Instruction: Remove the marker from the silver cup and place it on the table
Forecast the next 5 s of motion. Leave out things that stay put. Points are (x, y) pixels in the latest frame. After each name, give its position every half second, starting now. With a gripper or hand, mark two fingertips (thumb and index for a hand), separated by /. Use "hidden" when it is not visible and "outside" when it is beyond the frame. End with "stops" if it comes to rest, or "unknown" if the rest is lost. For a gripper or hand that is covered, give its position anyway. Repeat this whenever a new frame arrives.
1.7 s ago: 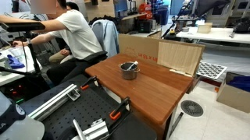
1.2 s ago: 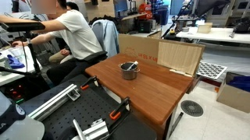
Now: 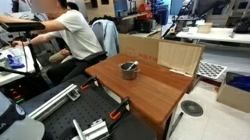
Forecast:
black and white marker: (131, 68) (131, 68) (131, 68) (131, 68) (131, 68) (131, 68) (131, 68) (130, 67) (130, 67) (131, 65) (135, 56)
human hand on the left: (15, 46)/(12, 44) (15, 46)/(12, 44) (15, 46)/(12, 44) (15, 46)/(12, 44) (15, 46)/(12, 44) (19, 40)/(17, 39) (37, 38)/(35, 39) (58, 44)/(56, 44) (68, 46)/(66, 46) (69, 46)/(68, 46) (71, 47)/(69, 48)
gripper: (106, 4)/(96, 8) (110, 25)/(100, 25) (119, 43)/(111, 39) (126, 53)/(120, 46) (133, 61)/(128, 53) (133, 64)/(129, 58) (134, 68)/(130, 62) (133, 66)/(132, 63) (134, 65)/(133, 64) (136, 62)/(135, 61) (141, 50)/(140, 49)

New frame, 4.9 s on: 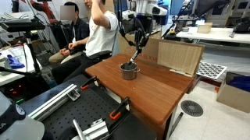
black and white marker: (134, 58) (140, 52) (148, 58) (153, 66) (159, 75) (166, 77) (173, 81) (174, 82) stops
human hand on the left: (71, 47)/(69, 48) (70, 47)/(68, 48) (70, 47)/(68, 48) (70, 49)/(68, 50) (70, 51)/(67, 51) (45, 46)/(42, 47) (22, 40)/(19, 42) (16, 44)/(13, 43) (15, 46)/(12, 44) stops
human hand on the right: outside outside (89, 9)/(87, 9) (89, 31)/(88, 32) (89, 54)/(88, 56) (87, 54)/(86, 58) (82, 66)/(84, 70) (79, 70)/(81, 73) stops
gripper: (139, 53)/(138, 51) (147, 47)/(145, 45) (155, 55)/(154, 53) (161, 66)/(160, 64) (166, 74)/(165, 71) (174, 79)/(173, 76) (182, 83)/(180, 81) (188, 85)/(182, 78) (189, 84)/(182, 77) (189, 78)/(182, 70) (180, 69)/(171, 61)

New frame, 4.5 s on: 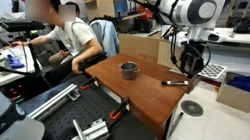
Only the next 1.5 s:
gripper: (190, 78)/(182, 71) (181, 69)/(172, 61) (168, 61)/(159, 52) (166, 61)/(157, 52)

